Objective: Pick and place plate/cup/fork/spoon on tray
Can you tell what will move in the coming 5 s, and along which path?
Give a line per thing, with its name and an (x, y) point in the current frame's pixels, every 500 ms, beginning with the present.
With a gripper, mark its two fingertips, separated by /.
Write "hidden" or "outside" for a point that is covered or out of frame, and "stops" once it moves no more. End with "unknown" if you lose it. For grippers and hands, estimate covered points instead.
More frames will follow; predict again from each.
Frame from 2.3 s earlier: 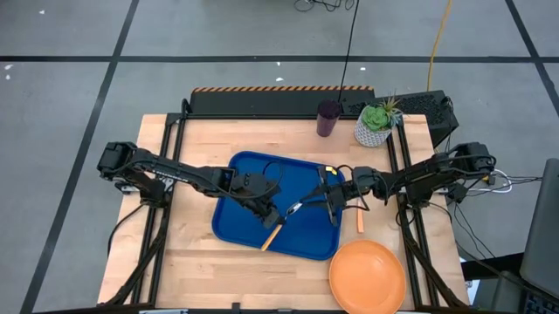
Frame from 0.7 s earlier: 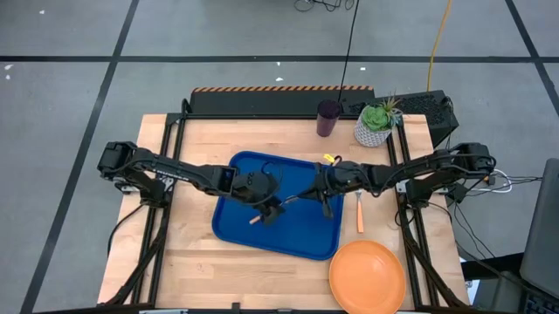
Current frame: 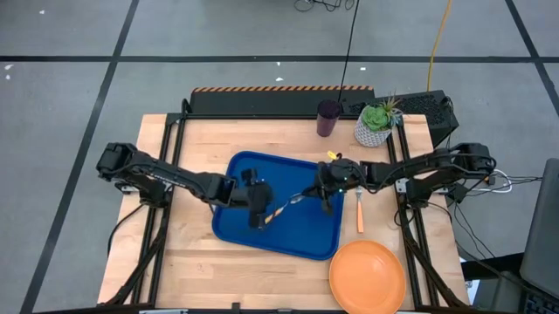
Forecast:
spoon with orange handle: (283, 208) (278, 190) (274, 188) (273, 187) (265, 191) (256, 201) (257, 200) (260, 194) (264, 189) (265, 195) (266, 203)
robot's left gripper: (269, 192)/(271, 201) (263, 190)/(264, 199) (266, 181)/(268, 190) (261, 187)/(261, 188) (256, 199)/(256, 199) (249, 215)/(250, 215) (261, 199)/(262, 200) (269, 197)/(270, 197) (269, 202)/(269, 202) (266, 203)/(270, 203) (263, 220)/(267, 219)
robot's right gripper: (301, 194)/(301, 194) (299, 179)/(299, 179) (297, 181)/(297, 181) (297, 182)/(297, 182) (299, 185)/(299, 178) (306, 198)/(306, 188) (305, 198)/(305, 188) (310, 203)/(308, 192) stops

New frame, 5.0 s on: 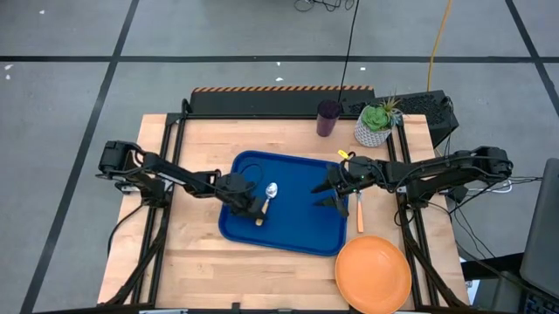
robot's left gripper: (263, 220)/(267, 219) (252, 217)/(257, 217) (267, 191)/(270, 193) (264, 178)/(266, 186) (213, 164)/(217, 171) (211, 168)/(214, 175) (214, 167)/(216, 174) (217, 169)/(220, 176) (219, 170)/(222, 177) (222, 172)/(225, 179) (225, 173)/(228, 180)
robot's right gripper: (312, 204)/(310, 193) (313, 204)/(310, 193) (312, 204)/(310, 193) (313, 210)/(309, 197) (304, 190)/(305, 177) (288, 185)/(288, 172) (272, 190)/(272, 180) (273, 199)/(272, 195) (269, 199)/(269, 199) (265, 200)/(265, 200) (264, 196)/(264, 196)

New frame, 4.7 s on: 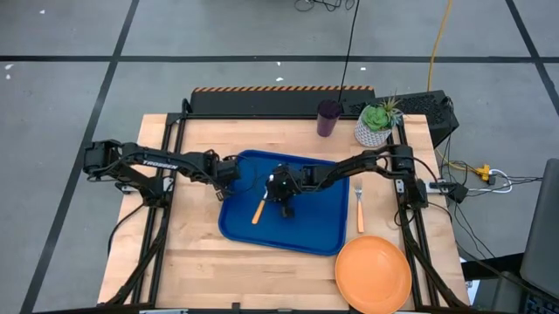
spoon with orange handle: (265, 199) (262, 198) (259, 197) stops
robot's right gripper: (267, 198)/(267, 198) (263, 197)/(263, 197) (271, 187)/(271, 187) (273, 177)/(273, 177) (271, 178)/(271, 178) (263, 180)/(263, 180) (260, 194)/(260, 194) (252, 195)/(252, 195) (251, 196)/(251, 196) (258, 197)/(258, 197) (258, 192)/(258, 192)

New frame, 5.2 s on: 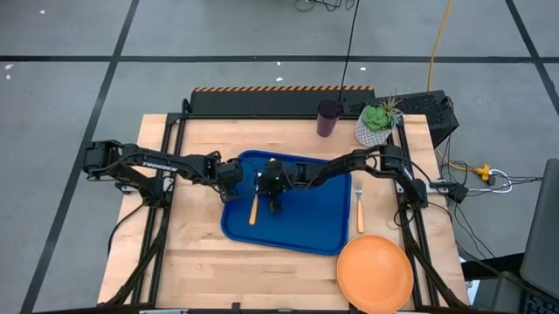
spoon with orange handle: (256, 198) (252, 200) (252, 198) (252, 198) (251, 204) (244, 209) stops
blue tray: (286, 202) (286, 202) (286, 202) (286, 202) (287, 205) (280, 209) (275, 210) stops
robot's left gripper: (228, 174)/(231, 180) (229, 174)/(231, 181) (233, 176)/(236, 182) (230, 182)/(233, 189) (226, 195)/(229, 202) (218, 204)/(222, 210) (218, 199)/(222, 206) (263, 197)/(263, 206) (268, 174)/(269, 183) stops
robot's right gripper: (256, 194)/(256, 194) (252, 194)/(252, 194) (249, 189)/(249, 189) (249, 188)/(249, 188) (251, 175)/(251, 172) (272, 152)/(273, 149) (298, 155)/(299, 152) (325, 167)/(326, 164) (357, 230)/(356, 227) (366, 234)/(367, 225) (370, 237)/(371, 230)

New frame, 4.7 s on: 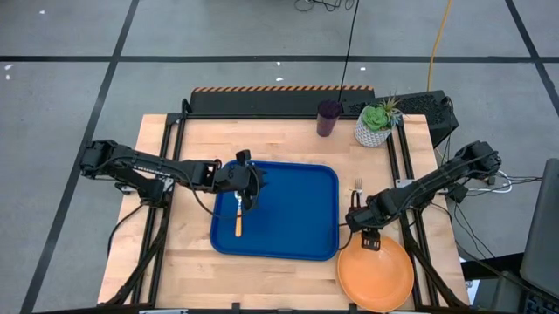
orange plate: (376, 271) (373, 271) (369, 270) (336, 252) (304, 227) (288, 218) (282, 215) (278, 212) stops
robot's left gripper: (268, 173)/(269, 181) (265, 174)/(266, 183) (265, 174)/(267, 182) (265, 174)/(267, 182) (260, 172)/(262, 181) (248, 166)/(250, 174) (239, 173)/(241, 181) (235, 177)/(238, 185) (235, 174)/(238, 181) (238, 177)/(241, 185) (237, 181)/(240, 189)
robot's right gripper: (367, 236)/(368, 225) (375, 235)/(375, 233) (376, 236)/(376, 236) (353, 223)/(353, 223) (318, 199)/(318, 199) (297, 188)/(297, 188) (288, 181)/(288, 181) (286, 184)/(287, 177) (295, 144)/(297, 134) (318, 117)/(321, 109) (326, 125)/(328, 117)

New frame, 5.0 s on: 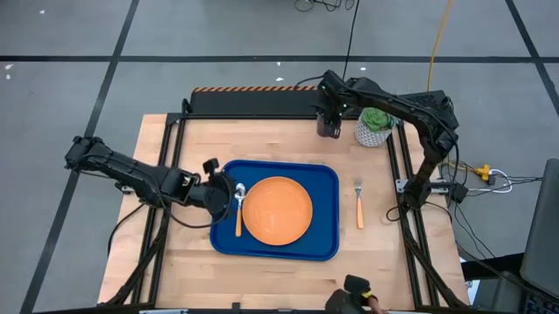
purple cup: (328, 118) hidden (330, 136) (323, 154) (318, 168) (319, 171) stops
robot's left gripper: (237, 181)/(240, 189) (234, 187)/(237, 195) (234, 187)/(236, 196) (234, 185)/(237, 193) (234, 188)/(236, 197) (228, 193)/(231, 201) (229, 195)/(232, 203) (230, 197)/(233, 205) (231, 193)/(234, 201) (230, 188)/(234, 195) (229, 196)/(232, 204)
robot's right gripper: (326, 125)/(328, 117) (330, 122)/(330, 121) (334, 132)/(334, 132) (322, 165)/(322, 165) (320, 179)/(320, 179) (320, 182)/(320, 182) (320, 184)/(320, 181) (324, 181)/(324, 174) (350, 170)/(355, 165) (368, 191)/(375, 188) (356, 200)/(362, 198)

